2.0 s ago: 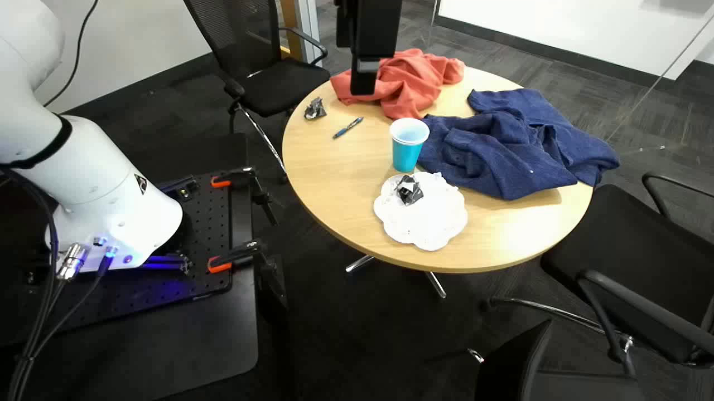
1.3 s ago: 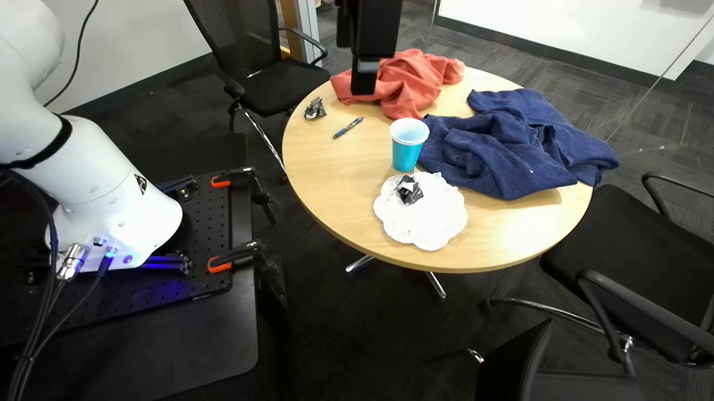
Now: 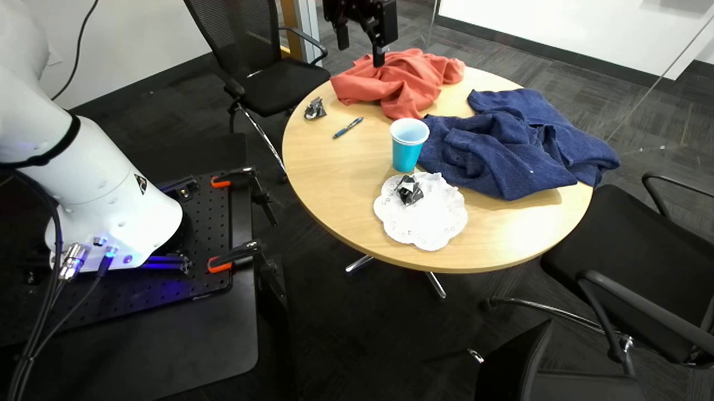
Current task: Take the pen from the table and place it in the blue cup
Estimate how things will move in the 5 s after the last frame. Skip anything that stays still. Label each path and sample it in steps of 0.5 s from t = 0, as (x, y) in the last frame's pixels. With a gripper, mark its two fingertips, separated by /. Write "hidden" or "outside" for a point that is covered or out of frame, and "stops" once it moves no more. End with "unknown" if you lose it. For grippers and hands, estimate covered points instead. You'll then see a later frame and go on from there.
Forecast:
gripper: (380, 64)/(347, 49) (372, 67)/(340, 53) (372, 66)/(340, 53) (368, 61)/(336, 53) (362, 85)/(333, 76) (362, 100)/(337, 90) (365, 110)/(342, 100) (364, 117)/(342, 107) (362, 119)/(340, 109) (361, 122)/(339, 113) (360, 124)/(340, 115)

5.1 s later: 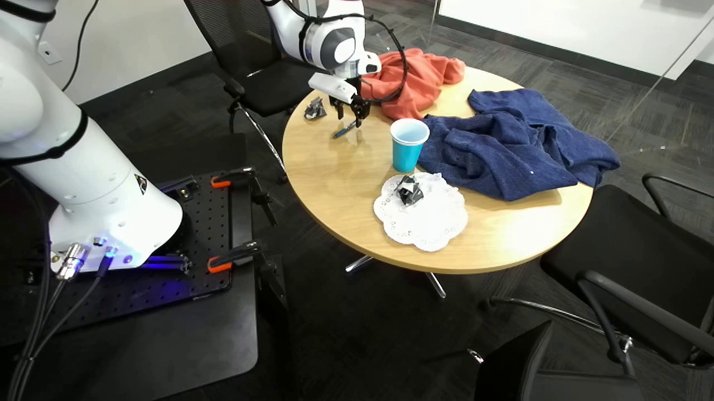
blue pen: (348, 127) (349, 126) (352, 115) (361, 90) (369, 55) (370, 51) (379, 55) (396, 59) (409, 55) (419, 51) (421, 50)
gripper: (358, 125)/(341, 118) (353, 125)/(348, 123) (356, 114)/(353, 112) (366, 89)/(362, 88) (373, 54)/(369, 53) (372, 51)/(368, 49) (384, 54)/(380, 53) (404, 56)/(401, 55) (417, 52)/(415, 51) (427, 46)/(426, 46) (424, 49)/(425, 48)

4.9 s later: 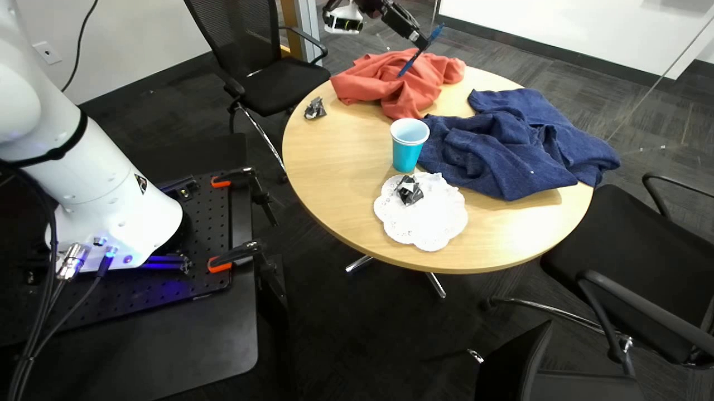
blue pen: (421, 50) (422, 53) (431, 61) (426, 73) (421, 84) (418, 97) (417, 110) (413, 121) (413, 148) stops
gripper: (425, 48)/(426, 47) (426, 50)/(427, 50) (434, 58)/(436, 57) (432, 70)/(434, 69) (424, 80)/(426, 78) (420, 95)/(423, 93) (419, 107)/(422, 106) (415, 118)/(417, 116) (409, 118)/(420, 112) (406, 93)/(427, 81) (411, 68)/(433, 54)

